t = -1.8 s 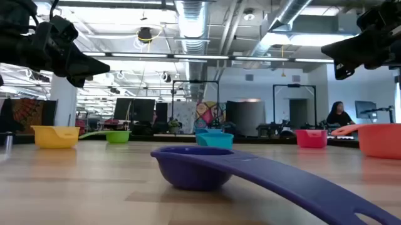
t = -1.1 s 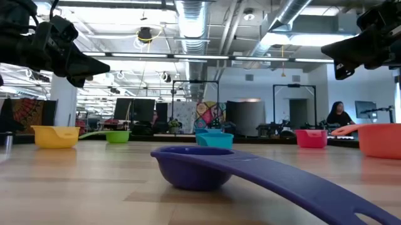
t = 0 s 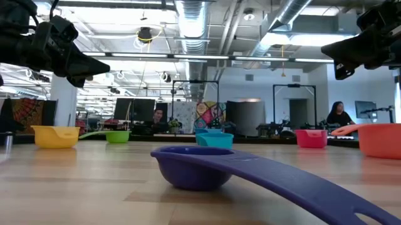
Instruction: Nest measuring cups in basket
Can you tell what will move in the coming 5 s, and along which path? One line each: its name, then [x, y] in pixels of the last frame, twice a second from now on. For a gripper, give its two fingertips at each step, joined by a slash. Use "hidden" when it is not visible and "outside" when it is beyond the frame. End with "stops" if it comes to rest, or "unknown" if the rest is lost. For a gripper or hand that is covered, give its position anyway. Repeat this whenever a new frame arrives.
robot's left gripper: [110, 70]/[110, 70] [110, 70]/[110, 70] [112, 71]/[112, 71] [113, 73]/[113, 73] [116, 62]/[116, 62] [140, 46]/[140, 46] [184, 57]/[187, 50] [225, 73]/[229, 66] [277, 86]/[282, 80] [331, 87]/[339, 80] [303, 99]/[311, 95]
robot's right gripper: [322, 56]/[320, 57] [322, 56]/[320, 57] [322, 56]/[320, 57] [320, 40]/[318, 41] [308, 56]/[308, 58] [303, 49]/[303, 49] [292, 42]/[293, 43] [296, 35]/[297, 37] [302, 39]/[304, 43] [303, 43]/[307, 51] [311, 63]/[319, 71]

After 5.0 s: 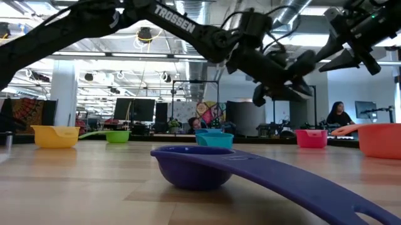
pink measuring cup: [311, 138] [311, 138] [311, 138] [311, 138] [311, 138] [307, 137] [302, 129] [308, 116] [322, 98] [365, 72] [377, 85]
robot's left gripper: [303, 99]/[311, 95] [284, 108]/[293, 102] [290, 120]/[302, 111] [301, 137]/[313, 127] [305, 138]/[316, 131] [307, 134]/[311, 131] [306, 136]/[306, 136] [307, 132]/[307, 132] [309, 88]/[309, 88] [346, 54]/[346, 54] [359, 70]/[359, 70]
robot's right gripper: [311, 63]/[319, 71] [310, 62]/[319, 72] [310, 62]/[319, 72] [309, 62]/[319, 72] [309, 62]/[319, 73] [310, 63]/[318, 72] [310, 64]/[317, 72] [311, 63]/[317, 70] [312, 64]/[318, 71] [310, 60]/[315, 68] [309, 57]/[314, 65]

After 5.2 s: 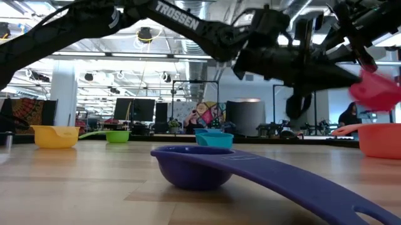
pink measuring cup: [377, 91] [378, 97] [375, 109] [377, 129] [378, 132] [378, 132] [378, 132] [378, 132] [378, 132] [375, 133] [374, 133]
robot's left gripper: [361, 80]/[361, 80] [363, 84]/[363, 84] [360, 93]/[360, 92] [352, 97]/[356, 81] [326, 95]/[332, 86] [311, 126]/[316, 123] [306, 128]/[311, 128] [311, 138]/[318, 138] [323, 136]/[329, 135] [328, 141]/[335, 140] [292, 126]/[299, 124]
robot's right gripper: [309, 57]/[314, 65] [309, 57]/[314, 65] [309, 56]/[314, 64] [309, 56]/[314, 64] [309, 57]/[314, 65] [331, 75]/[333, 81] [378, 105]/[378, 106] [400, 124]/[400, 124] [385, 134]/[385, 134] [368, 132]/[368, 133] [336, 112]/[337, 116]

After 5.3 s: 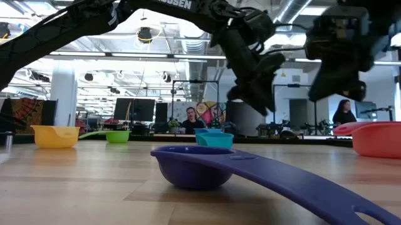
blue measuring cup: [208, 136] [208, 136] [208, 136] [208, 136] [208, 136] [209, 134] [220, 117] [266, 85] [318, 87] [350, 94] [356, 101]
robot's left gripper: [266, 114]/[272, 111] [231, 114]/[236, 111] [206, 104]/[211, 103] [195, 109]/[200, 107] [193, 119]/[200, 118] [194, 137]/[201, 135] [217, 126]/[217, 126] [260, 90]/[260, 90] [312, 88]/[313, 88] [342, 98]/[342, 98] [354, 104]/[354, 104]
robot's right gripper: [308, 96]/[309, 101] [289, 58]/[292, 68] [280, 60]/[286, 72] [276, 64]/[285, 79] [272, 66]/[281, 81] [272, 64]/[281, 80] [274, 61]/[282, 76] [301, 64]/[307, 73] [331, 49]/[334, 53] [339, 54]/[342, 57] [343, 54]/[345, 57]

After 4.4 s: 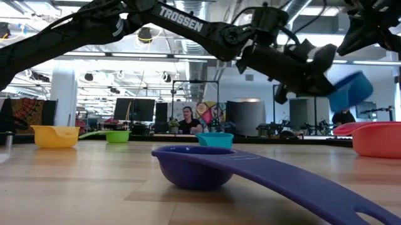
blue measuring cup: [349, 92] [355, 99] [361, 106] [359, 123] [358, 128] stops
large coral measuring cup: [378, 140] [374, 140] [370, 139] [366, 139] stops
robot's left gripper: [340, 94]/[340, 94] [355, 98]/[355, 98] [353, 106]/[353, 106] [344, 109]/[351, 106] [312, 119]/[317, 117] [306, 130]/[306, 130] [294, 117]/[294, 117] [273, 110]/[273, 110] [294, 124]/[294, 124] [307, 127]/[307, 127] [315, 123]/[315, 123]
robot's right gripper: [338, 53]/[341, 56] [342, 54]/[345, 57] [343, 54]/[346, 57] [343, 54]/[346, 57] [377, 71]/[380, 73] [392, 90]/[392, 90] [400, 96]/[400, 96] [369, 96]/[369, 96] [382, 114]/[382, 114] outside outside

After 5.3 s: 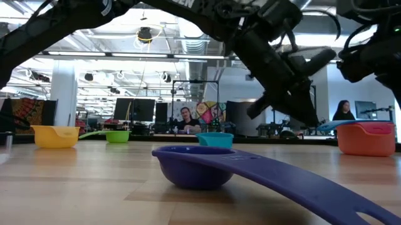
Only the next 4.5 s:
pink measuring cup: [368, 133] [371, 132] [370, 132] [365, 132] [361, 132] [358, 133] [358, 133] [358, 133] [357, 133] [353, 133]
blue measuring cup: [358, 128] [360, 128] [359, 128] [357, 128] [355, 128] [354, 128] [354, 128] [355, 128] [353, 128] [349, 128]
large coral measuring cup: [366, 139] [366, 139] [366, 139] [363, 139] [361, 139] [359, 139] [359, 139] [360, 139] [360, 139] [357, 139]
robot's left gripper: [316, 127]/[316, 127] [325, 134]/[325, 134] [327, 133]/[327, 133] [327, 133]/[327, 133] [339, 122]/[339, 122] [345, 118]/[345, 118] [345, 117]/[345, 117] [330, 123]/[330, 123] [337, 109]/[337, 109] [307, 121]/[307, 121]
robot's right gripper: outside outside [398, 126]/[398, 126] outside [382, 129]/[382, 129] [368, 127]/[368, 127] [363, 126]/[363, 126] [381, 127]/[381, 127] [363, 127]/[363, 127] [366, 127]/[366, 127]

